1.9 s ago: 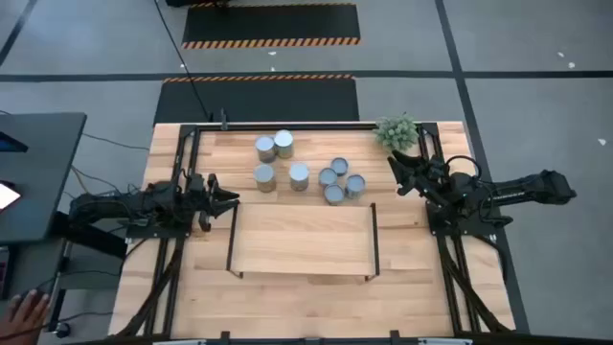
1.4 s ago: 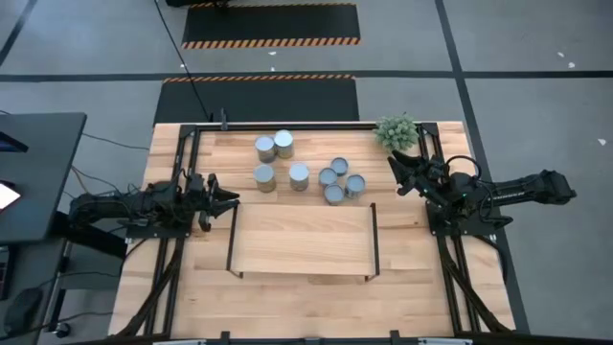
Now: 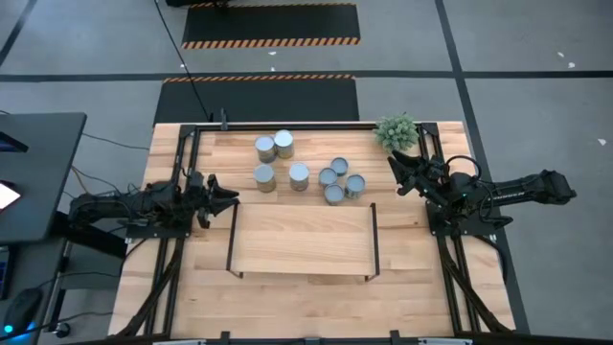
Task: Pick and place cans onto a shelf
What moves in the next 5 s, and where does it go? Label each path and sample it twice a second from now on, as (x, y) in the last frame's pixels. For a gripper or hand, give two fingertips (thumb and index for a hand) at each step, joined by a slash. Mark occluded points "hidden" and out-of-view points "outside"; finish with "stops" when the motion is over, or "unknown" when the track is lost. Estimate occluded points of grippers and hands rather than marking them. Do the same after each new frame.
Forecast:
robot's left gripper: (239, 194)/(239, 200) (230, 182)/(226, 184) (209, 161)/(205, 165) (229, 151)/(228, 157) (250, 148)/(254, 155) (262, 152)/(268, 163) (262, 163)/(264, 183) (266, 161)/(266, 181) stops
robot's right gripper: (388, 156)/(393, 151) (389, 155)/(393, 150) (399, 148)/(396, 147) (400, 149)/(395, 146) (387, 144)/(387, 140) (378, 144)/(381, 137) (366, 150)/(370, 143) (360, 151)/(365, 144) stops

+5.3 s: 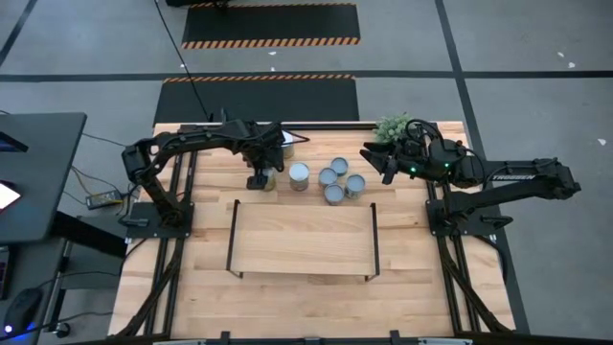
tall can with green label: (265, 178) (266, 176) (266, 169) (269, 171) (270, 207) (261, 242) (254, 253) (252, 251) stops
robot's left gripper: (268, 164)/(266, 183) (267, 163)/(265, 181) (268, 156)/(267, 174) (261, 146)/(263, 166) (269, 192)/(268, 215) (256, 228)/(256, 252) (254, 235)/(255, 260) (251, 238)/(252, 263) (251, 235)/(253, 263) (248, 233)/(249, 261) (250, 208)/(250, 235)

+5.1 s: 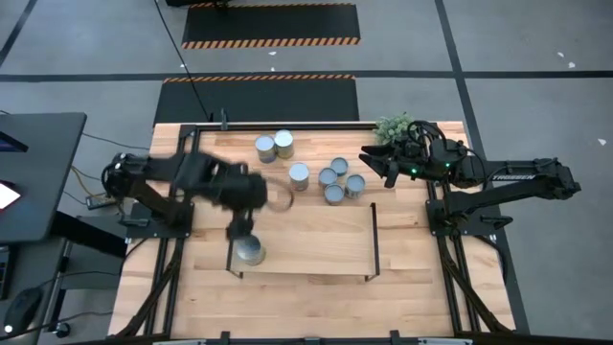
tall can with dark label: (265, 149) (265, 149) (265, 149) (265, 149) (267, 148) (270, 150) (274, 153) (272, 154) (271, 155) (271, 163) (272, 168)
human hand: outside outside outside (205, 339)/(213, 326) (208, 338)/(218, 323) (216, 337)/(227, 323) (225, 337)/(238, 326) outside outside outside outside
robot's left gripper: (253, 194)/(255, 220) (252, 150)/(254, 170) (244, 144)/(248, 162) (251, 139)/(255, 157) (255, 138)/(260, 155) (266, 137)/(270, 155) (272, 141)/(274, 158) (270, 142)/(272, 158) (263, 142)/(267, 158) (263, 156)/(265, 170) (260, 160)/(263, 175)

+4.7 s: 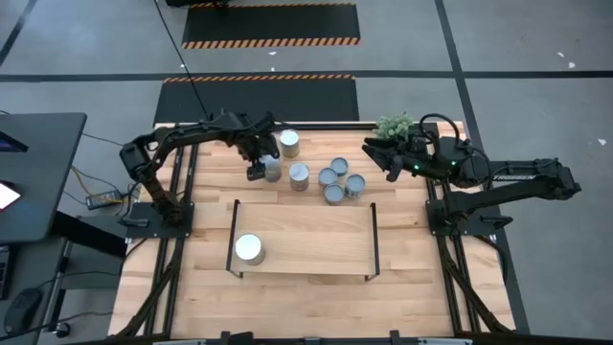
tall can with dark label: (271, 169) (273, 167) (274, 167) (274, 166) (274, 166) (274, 166) (263, 164) (262, 193) (256, 216) (253, 219) (253, 220)
robot's left gripper: (261, 157)/(263, 172) (259, 156)/(263, 175) (267, 151)/(270, 171) (277, 148)/(277, 169) (279, 153)/(278, 173) (273, 153)/(275, 169) (260, 148)/(268, 163) (257, 175)/(266, 193) (252, 196)/(261, 216) (251, 202)/(260, 222) (250, 203)/(260, 225)

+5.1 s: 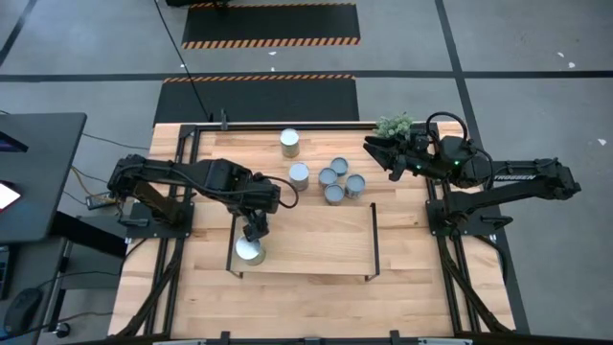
robot's left gripper: (250, 203)/(261, 225) (249, 206)/(256, 229) (252, 196)/(259, 219) (276, 197)/(279, 220) (269, 195)/(271, 219) (279, 161)/(283, 183) (290, 146)/(293, 165) (309, 151)/(312, 169) (307, 157)/(308, 176) (305, 161)/(306, 179) (302, 164)/(302, 183)
robot's right gripper: (363, 145)/(365, 138) (363, 144)/(365, 138) (363, 145)/(365, 138) (362, 145)/(363, 138) (361, 145)/(363, 138) (356, 148)/(358, 142) (351, 150)/(355, 144) stops

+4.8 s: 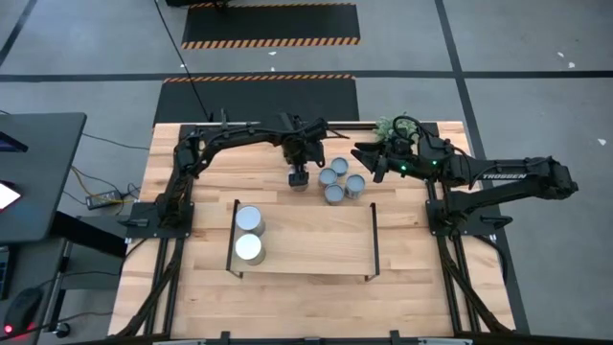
tall can with pale label: (299, 176) (298, 176) (297, 175) (291, 163) (297, 182) (294, 222) (291, 235) (286, 244) stops
robot's left gripper: (304, 164)/(304, 182) (302, 164)/(300, 182) (301, 165)/(300, 182) (292, 150)/(293, 168) (291, 166)/(295, 185) (289, 204)/(292, 225) (290, 224)/(292, 246) (291, 231)/(290, 254) (292, 235)/(290, 260) stops
robot's right gripper: (351, 150)/(355, 144) (351, 151)/(354, 145) (351, 150)/(355, 144) (354, 149)/(357, 142) (356, 147)/(359, 141) (356, 149)/(359, 142) (356, 149)/(359, 142) (356, 149)/(358, 142) (356, 150)/(358, 143) (355, 155)/(357, 148) (354, 162)/(356, 154)

